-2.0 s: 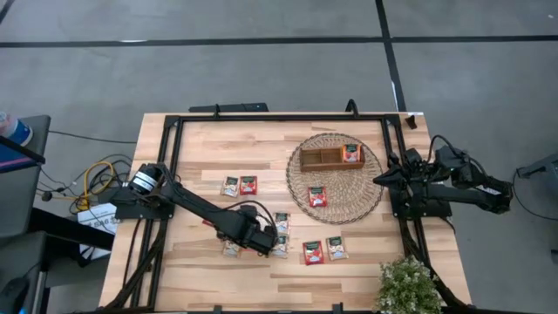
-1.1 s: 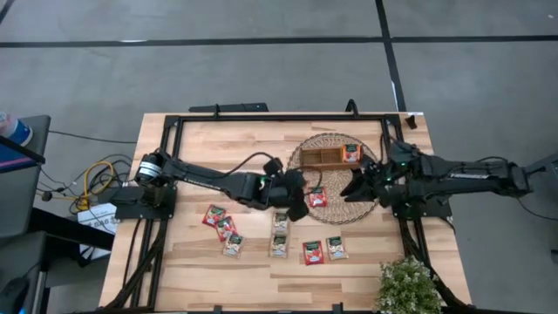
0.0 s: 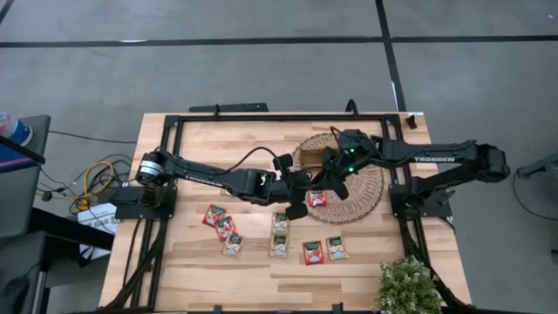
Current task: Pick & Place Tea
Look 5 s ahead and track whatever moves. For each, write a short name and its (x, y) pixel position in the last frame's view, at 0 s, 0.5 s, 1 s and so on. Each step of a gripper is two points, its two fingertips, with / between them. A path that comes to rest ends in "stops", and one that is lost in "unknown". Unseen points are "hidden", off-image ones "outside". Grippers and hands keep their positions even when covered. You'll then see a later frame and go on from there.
orange tea packet: (316, 184) (316, 184) (316, 184) (316, 184) (316, 186) (316, 186) (316, 186) (316, 186) (319, 184) (323, 180) (328, 176)
robot's left gripper: (307, 181)/(307, 182) (308, 182)/(308, 184) (308, 183)/(308, 184) (306, 186)/(306, 188) (305, 189)/(305, 191) (308, 190)/(309, 192) (308, 191)/(308, 193) (307, 190)/(308, 192) (308, 190)/(308, 192) (305, 182)/(308, 188) (296, 168)/(301, 179)
robot's right gripper: (311, 189)/(310, 184) (309, 190)/(308, 186) (311, 190)/(311, 190) (312, 188)/(312, 188) (315, 193)/(314, 188) (313, 197)/(311, 190) (308, 198)/(307, 192) (309, 196)/(308, 193) (309, 195)/(309, 195) (311, 194)/(311, 194) (330, 184)/(330, 184)

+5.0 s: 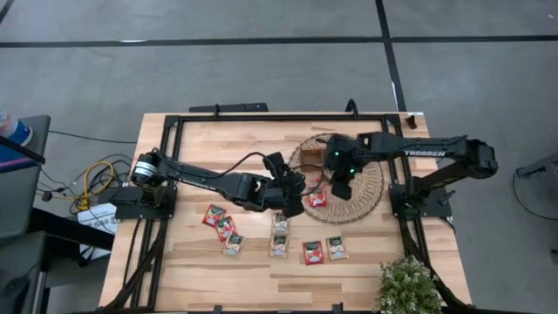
orange tea packet: (328, 176) (346, 159) (348, 153) stops
robot's left gripper: (296, 168)/(301, 179) (269, 168)/(274, 178) (264, 172)/(269, 181) (266, 170)/(271, 179) (268, 171)/(274, 180) (268, 171)/(274, 180) (270, 171)/(275, 180) stops
robot's right gripper: (330, 184)/(330, 184) (358, 156)/(358, 156) (361, 149)/(361, 149) (361, 146)/(361, 146) (359, 149)/(359, 149) (364, 149)/(364, 149) (363, 148)/(363, 148) (363, 150)/(363, 150) (361, 150)/(361, 150) stops

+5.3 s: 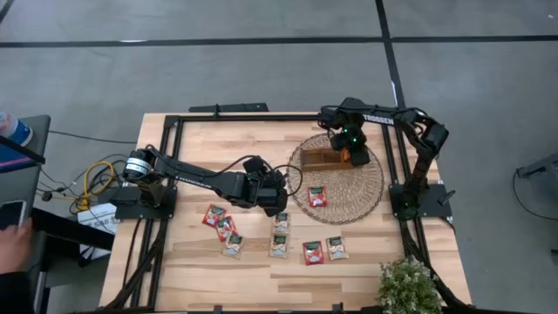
robot's left gripper: (273, 174)/(277, 184) (273, 174)/(278, 184) (273, 177)/(278, 187) (273, 173)/(278, 183) (274, 183)/(280, 192) (270, 190)/(277, 197) (249, 183)/(255, 189) (248, 186)/(251, 194) (253, 177)/(255, 185) (238, 175)/(239, 182) (221, 171)/(223, 177)
robot's right gripper: (361, 155)/(360, 152) (365, 156)/(364, 153) (361, 148)/(360, 145) (362, 157)/(362, 153) (358, 189)/(357, 185) (343, 209)/(342, 205) (341, 201)/(340, 197) (342, 197)/(341, 193) (339, 197)/(338, 193) (339, 196)/(339, 194) (344, 187)/(343, 186)

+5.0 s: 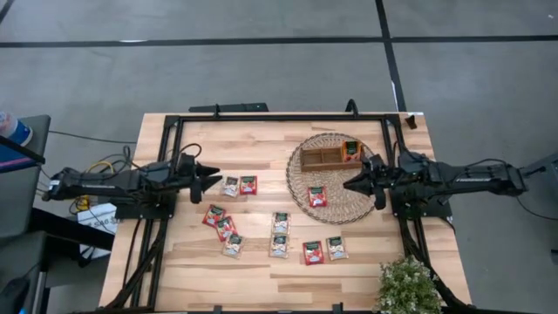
robot's right gripper: (344, 187)/(343, 186) (331, 184)/(331, 182) (322, 186)/(322, 183) (317, 201)/(322, 194) (311, 202)/(320, 197) (309, 199)/(319, 195) (310, 204)/(320, 198) (308, 207)/(321, 199) (310, 196)/(325, 189) stops

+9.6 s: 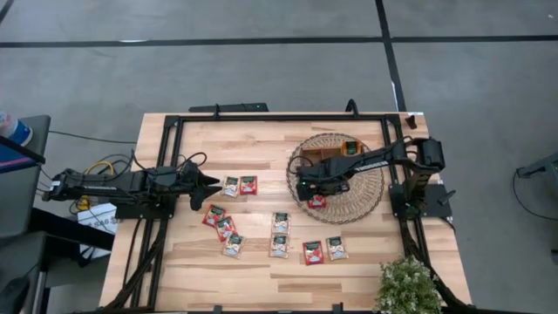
robot's right gripper: (310, 198)/(326, 195) (310, 198)/(326, 195) (312, 198)/(326, 194) (314, 197)/(325, 194) (315, 196)/(324, 193) (317, 193)/(322, 192) (312, 197)/(317, 195) (312, 201)/(319, 199) (310, 205)/(315, 202) (303, 212)/(315, 207) (303, 205)/(319, 200)

